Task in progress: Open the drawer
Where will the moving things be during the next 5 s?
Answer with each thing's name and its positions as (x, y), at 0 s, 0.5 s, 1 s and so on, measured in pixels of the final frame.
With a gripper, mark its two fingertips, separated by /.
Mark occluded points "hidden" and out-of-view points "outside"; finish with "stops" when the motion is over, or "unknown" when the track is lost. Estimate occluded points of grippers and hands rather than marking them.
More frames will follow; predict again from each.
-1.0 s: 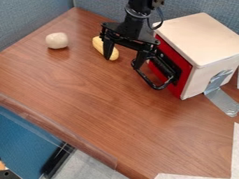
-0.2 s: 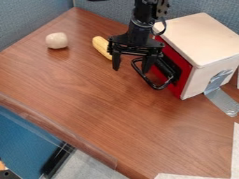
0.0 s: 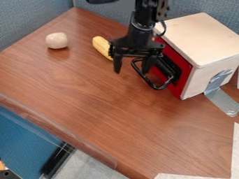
red-fronted wooden drawer: (191, 61) (191, 61) (186, 62) (175, 65) (164, 69) (153, 72) (145, 75) (145, 78) (145, 77) (144, 75) (143, 74)
white egg: hidden hidden hidden hidden hidden (144, 57) (137, 61) (137, 63) (137, 62) (136, 61) (134, 60)
blue cloth: hidden hidden hidden hidden hidden (163, 62) (155, 66) (155, 69) (156, 67) (155, 66) (153, 65)
black robot gripper: (117, 73)/(145, 73) (120, 76)/(146, 75) (122, 87)/(136, 86) (112, 88)/(124, 87) (102, 89)/(112, 89) (91, 91)/(99, 90) (82, 94)/(90, 94) (81, 97)/(89, 96) (82, 98)/(91, 97) (80, 97)/(92, 94) (78, 96)/(93, 92)

